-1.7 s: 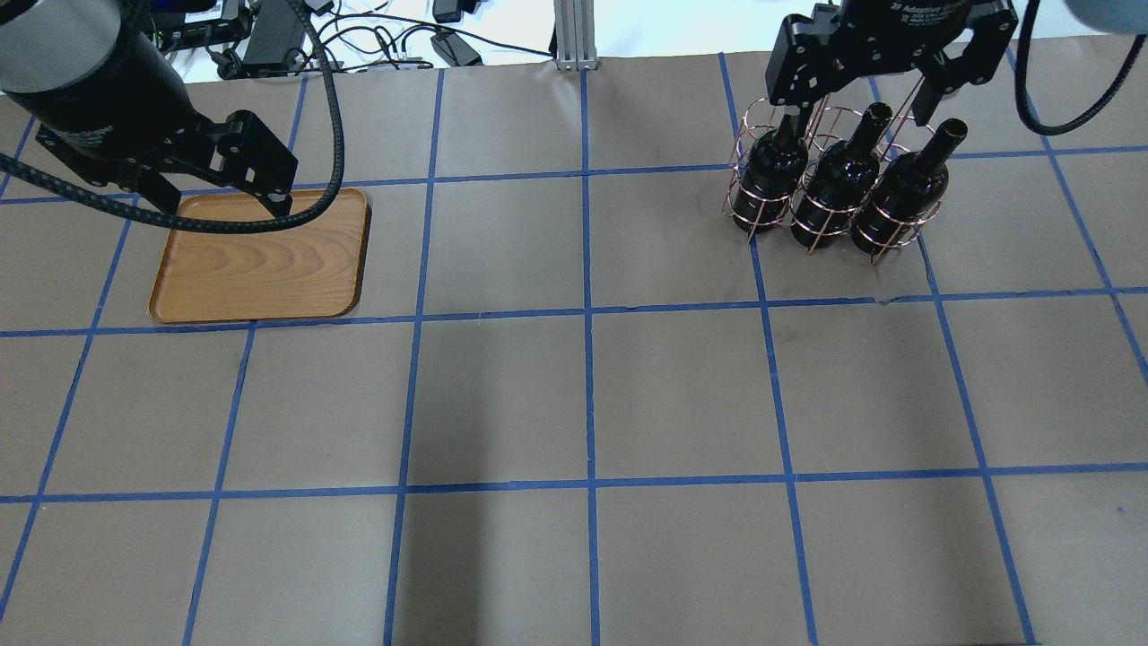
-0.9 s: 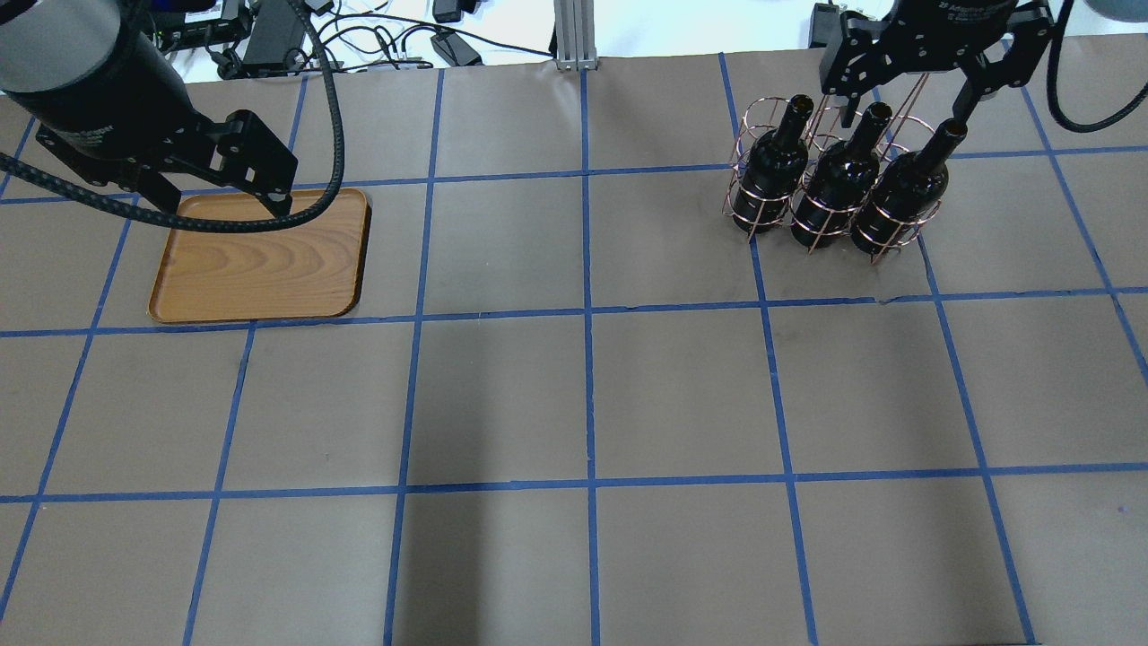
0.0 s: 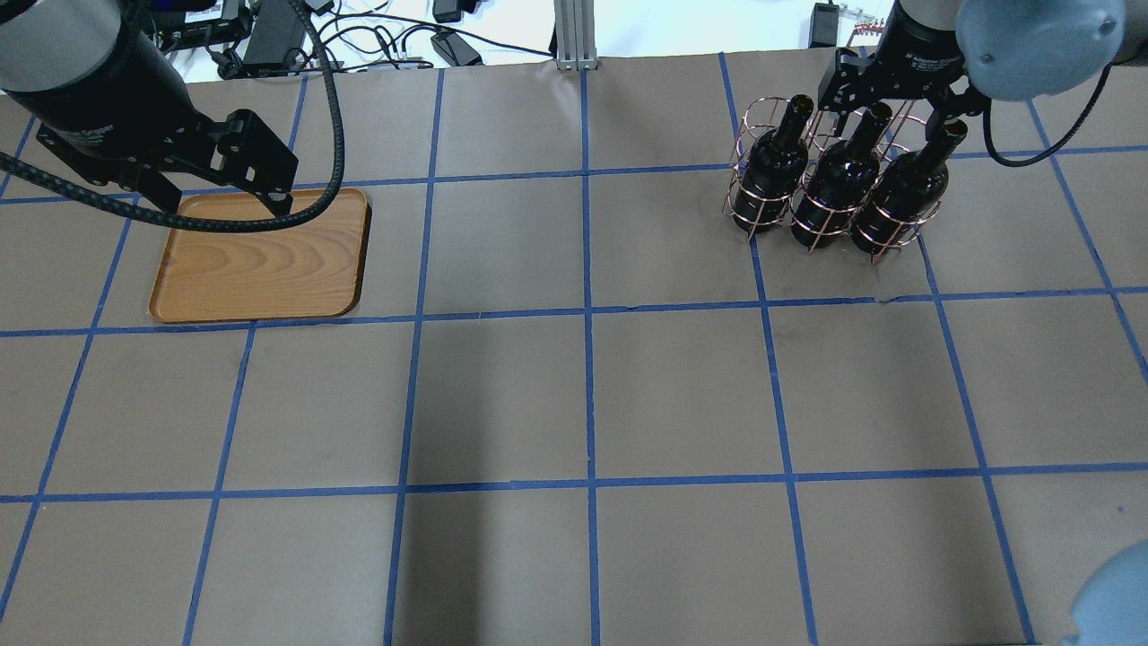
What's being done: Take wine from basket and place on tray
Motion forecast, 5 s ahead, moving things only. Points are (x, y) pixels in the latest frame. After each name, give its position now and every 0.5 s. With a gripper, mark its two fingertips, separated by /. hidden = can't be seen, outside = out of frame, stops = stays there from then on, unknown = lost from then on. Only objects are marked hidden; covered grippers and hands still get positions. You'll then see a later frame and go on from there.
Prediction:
dark wine bottle: (841, 179) (841, 179) (841, 179) (841, 179) (841, 179) (872, 161) (902, 143) (800, 194) (644, 271) (554, 326) (553, 349)
robot's left gripper: (180, 205)/(284, 210) (180, 205)/(283, 210) (180, 205)/(283, 210) (181, 205)/(284, 209) (180, 204)/(283, 209) (180, 204)/(284, 207) (180, 201)/(285, 202) (176, 201)/(281, 201) (162, 200)/(267, 198) (136, 198)/(241, 193) (116, 198)/(222, 190)
robot's right gripper: (846, 123)/(930, 129) (831, 121)/(908, 127) (838, 126)/(904, 131) (849, 130)/(893, 134) (857, 132)/(886, 134) (878, 94)/(908, 97) (941, 46)/(980, 50) (832, 106)/(872, 112) (601, 220)/(633, 227) (536, 285)/(564, 289) (517, 295)/(567, 303)

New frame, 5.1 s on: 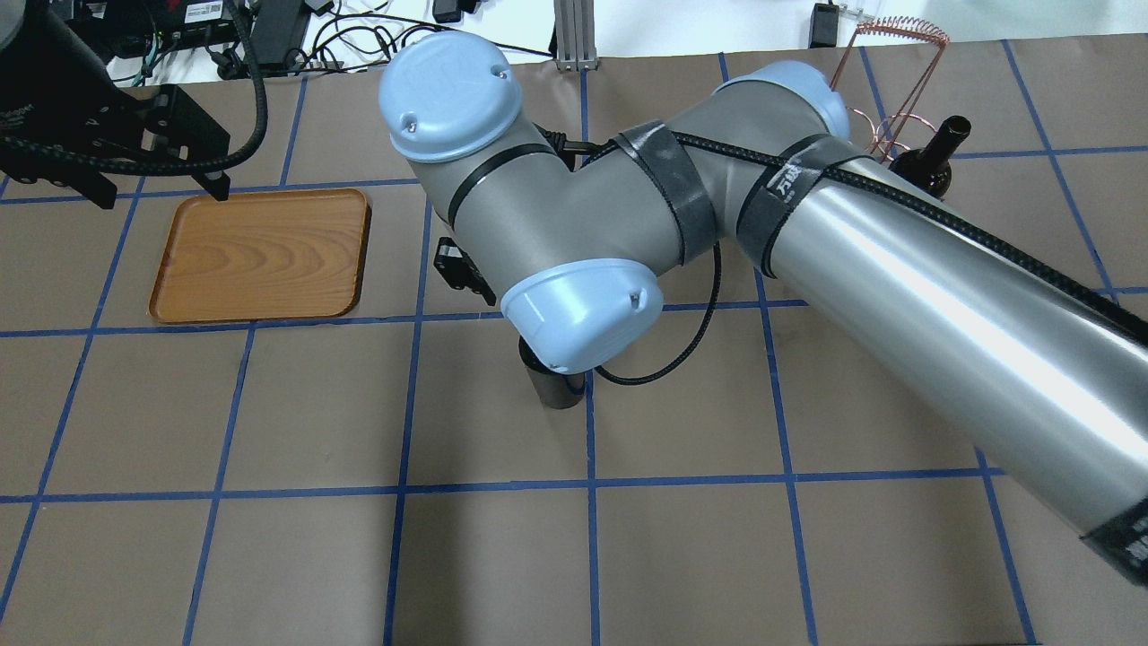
dark wine bottle: (553, 355) (553, 355) (553, 355) (553, 355) (553, 355) (553, 355) (553, 355) (523, 321) (411, 239) (290, 215) (224, 210)
robot's left gripper: (116, 199)/(222, 191) (136, 204)/(240, 193) (262, 213)/(363, 200) (424, 251)/(516, 243) (493, 288)/(576, 284) (499, 325)/(571, 324) (525, 324)/(557, 323) (503, 293)/(533, 292) (371, 202)/(401, 201) (223, 161)/(252, 161) (157, 161)/(184, 162)
robot's right gripper: (505, 284)/(569, 294) (558, 195)/(647, 203) (727, 126)/(828, 132) (772, 138)/(876, 145) (772, 177)/(872, 182) stops

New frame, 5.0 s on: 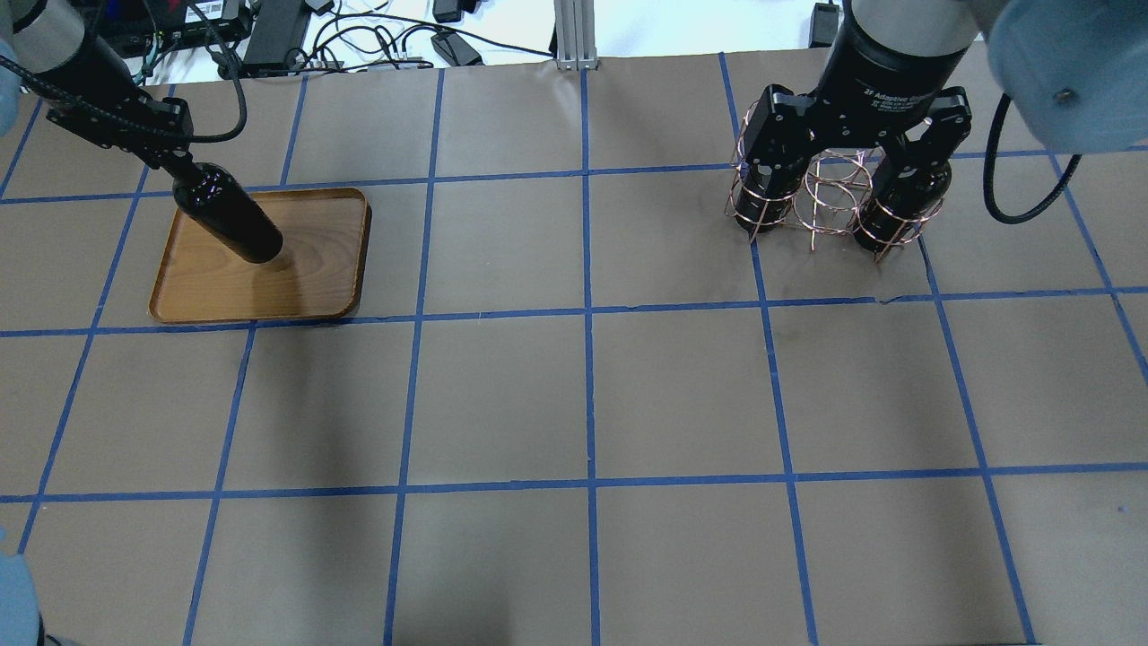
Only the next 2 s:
robot's left gripper: (157, 161)/(184, 162) (148, 168)/(180, 170) (114, 155)/(185, 160) (125, 137)/(213, 134) (259, 141)/(354, 124)

